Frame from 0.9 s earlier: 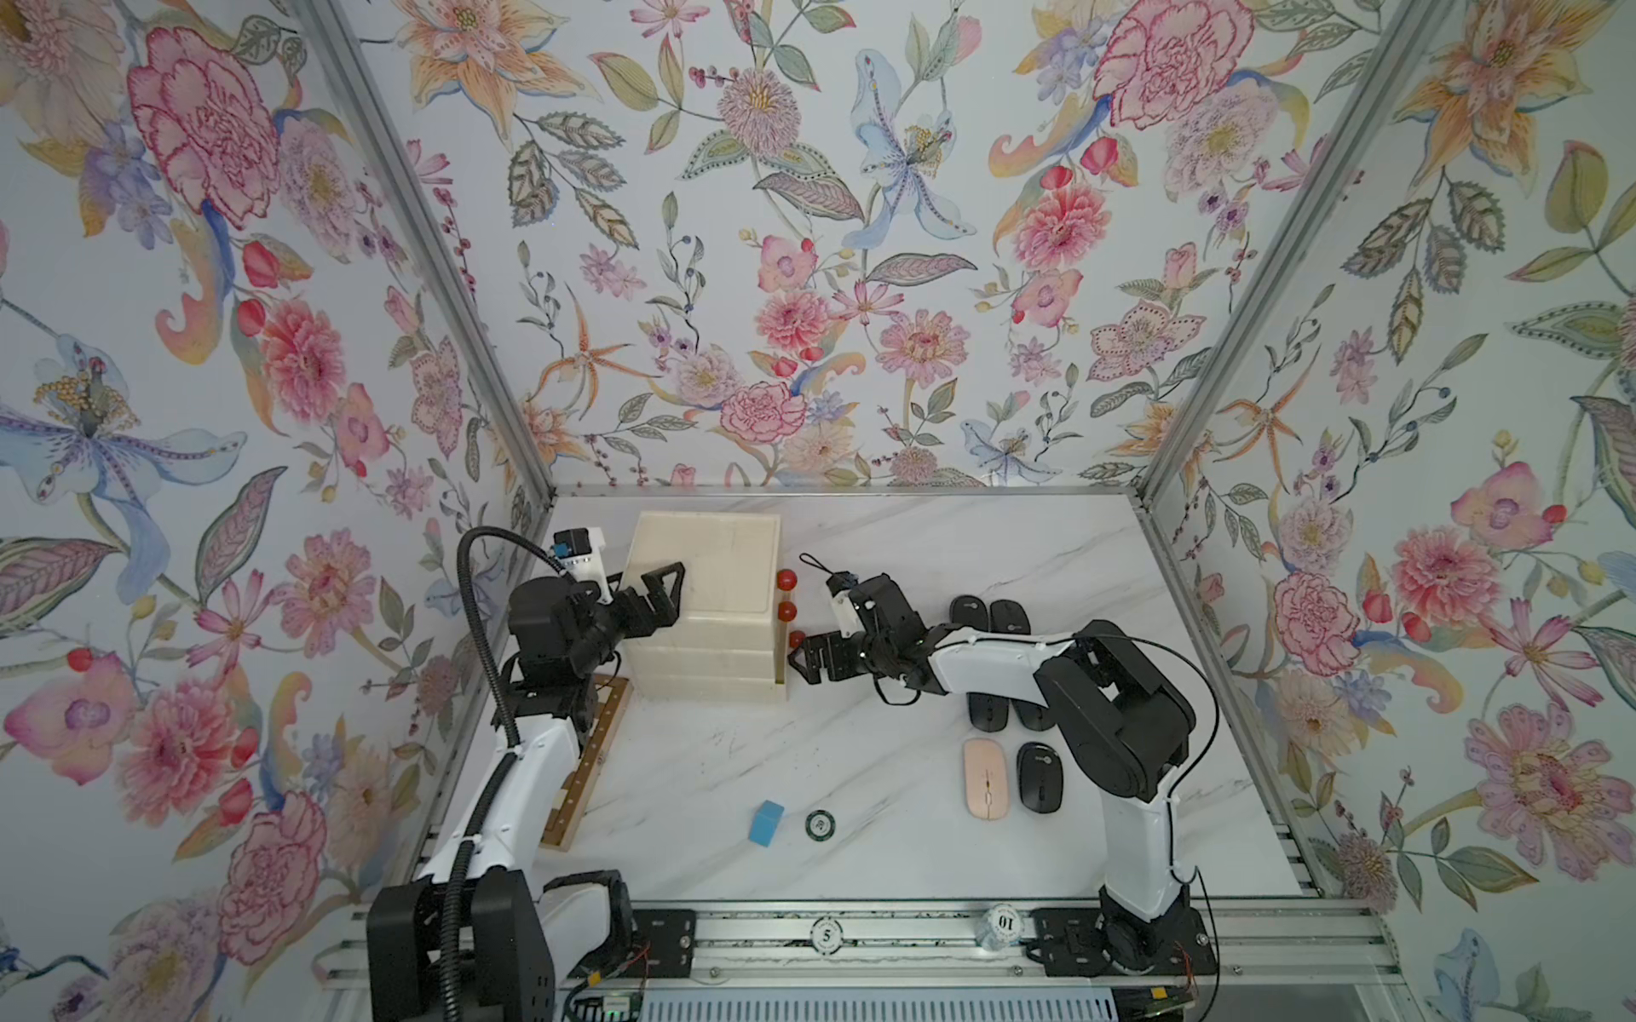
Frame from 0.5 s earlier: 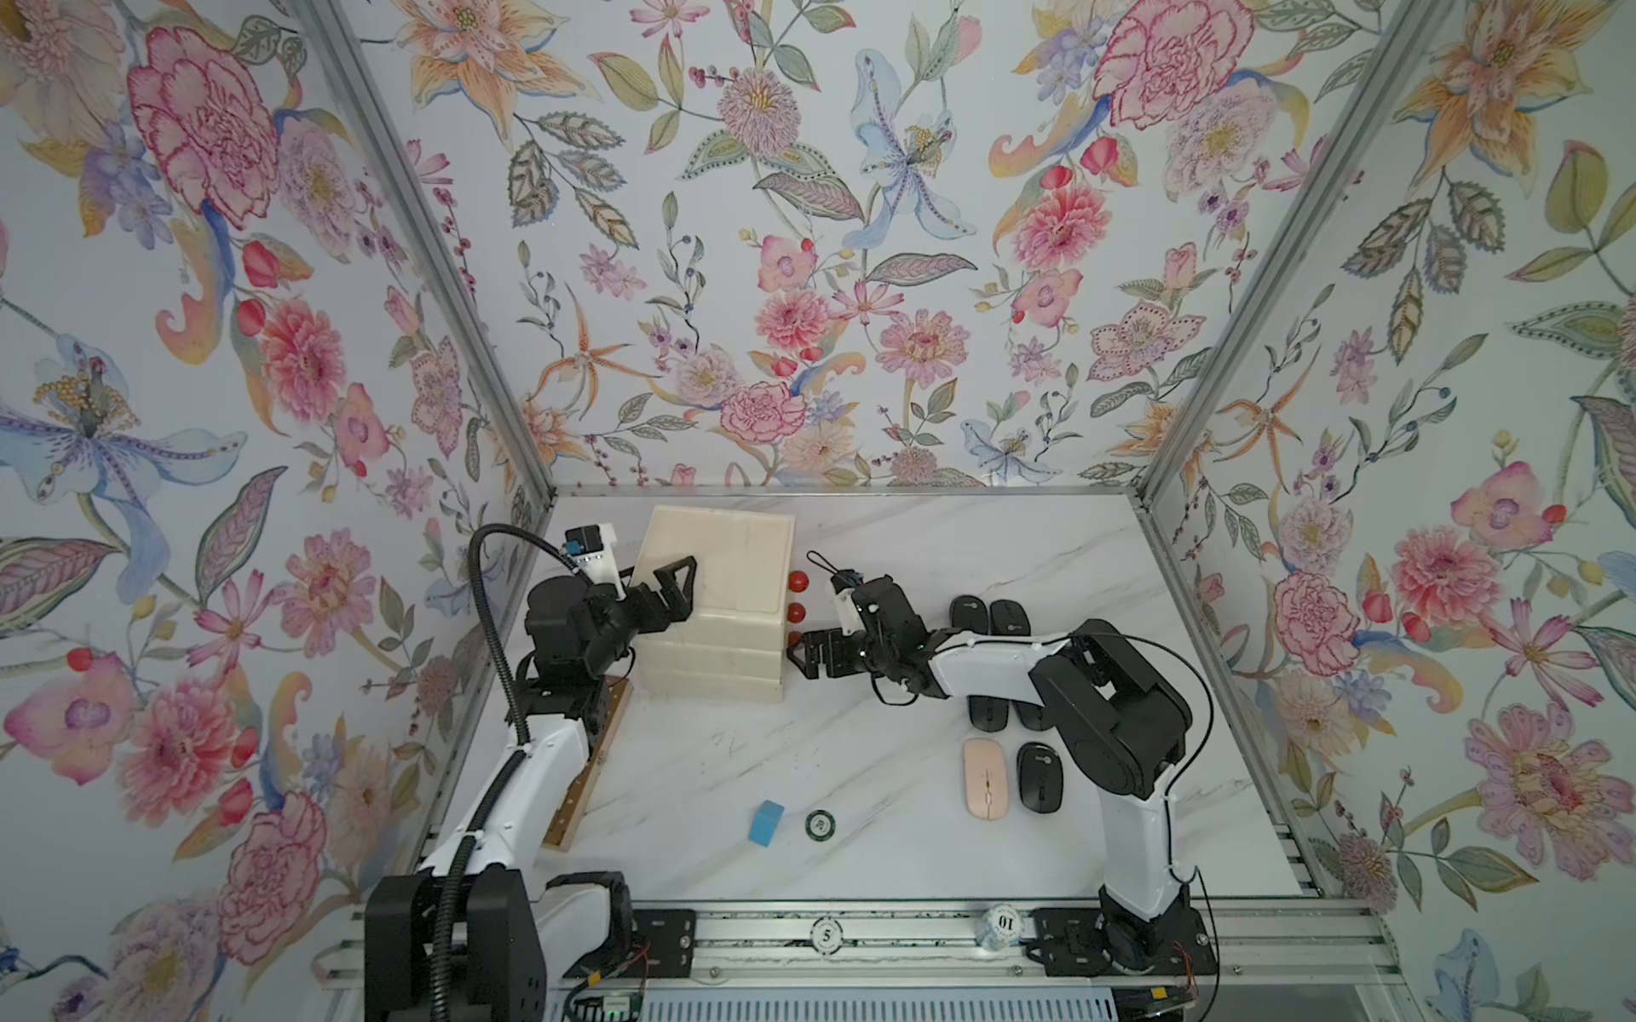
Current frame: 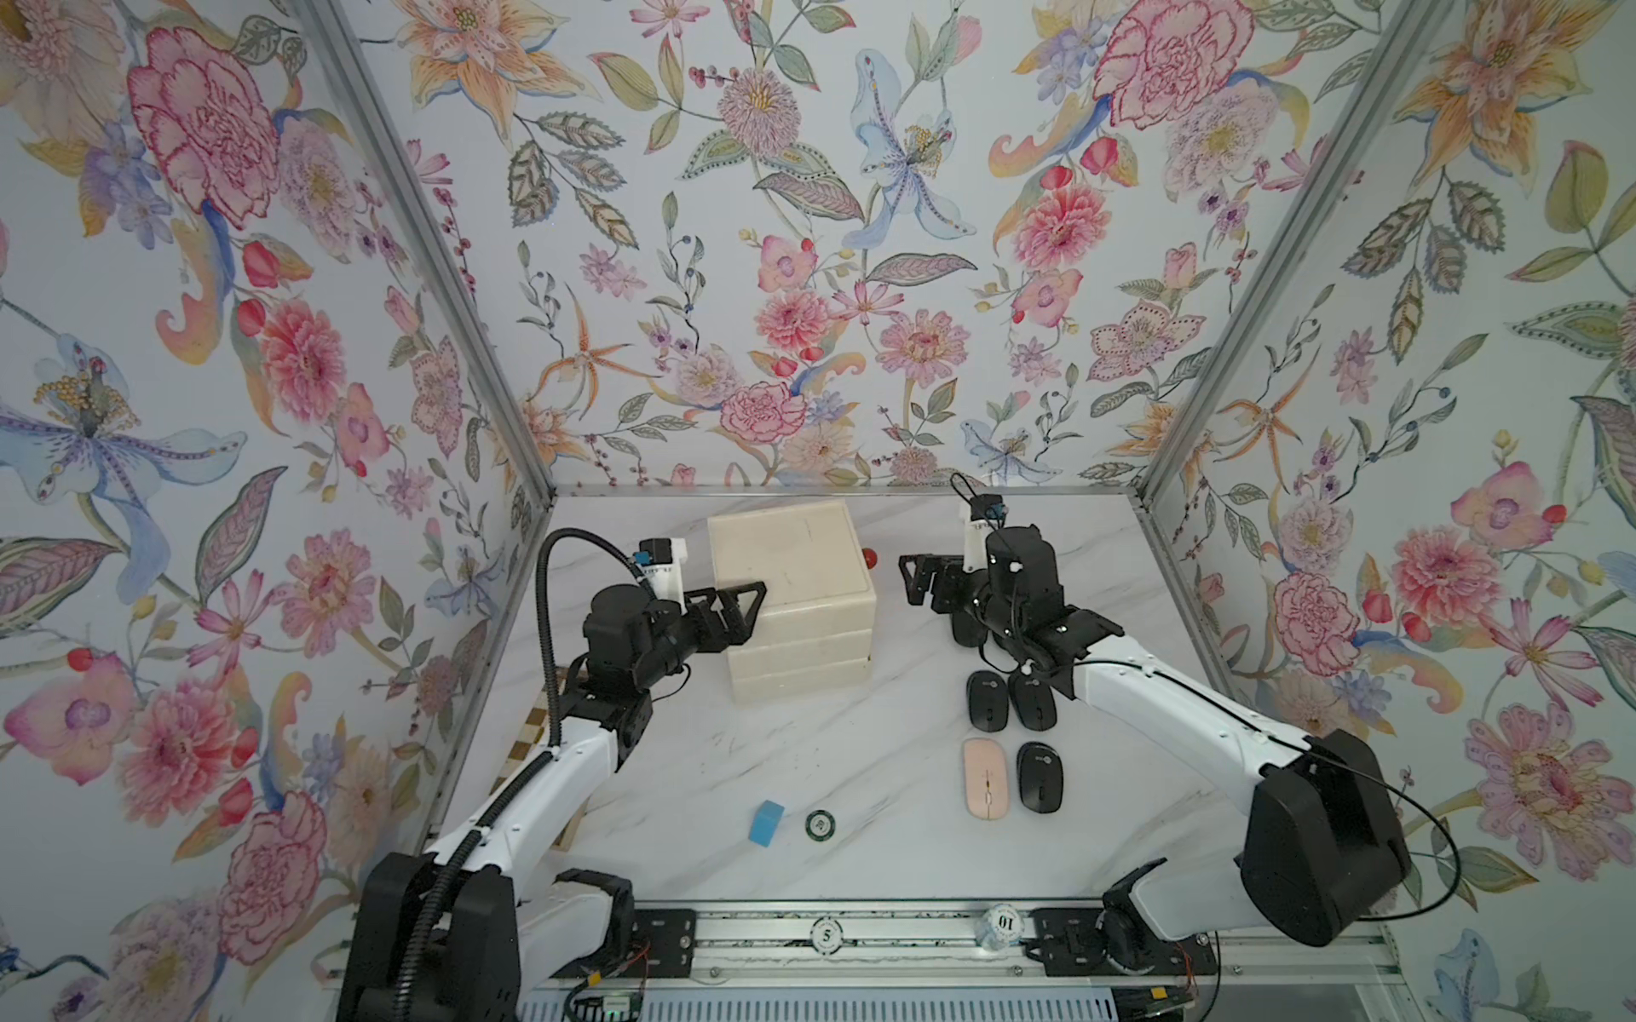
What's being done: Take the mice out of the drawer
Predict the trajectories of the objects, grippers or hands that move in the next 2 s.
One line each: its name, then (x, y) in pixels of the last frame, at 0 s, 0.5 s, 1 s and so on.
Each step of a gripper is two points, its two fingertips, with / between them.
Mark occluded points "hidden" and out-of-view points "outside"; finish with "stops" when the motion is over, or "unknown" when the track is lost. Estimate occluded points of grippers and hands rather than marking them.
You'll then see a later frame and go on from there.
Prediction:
robot's left gripper: (718, 592)/(765, 588) (681, 554)/(746, 554) (555, 686)/(629, 670) (570, 655)/(641, 643) (571, 629)/(641, 618)
robot's right gripper: (901, 561)/(959, 561) (1059, 542)/(1129, 559) (1075, 627)/(1139, 646) (1039, 635)/(1102, 637) (1043, 629)/(1107, 631)

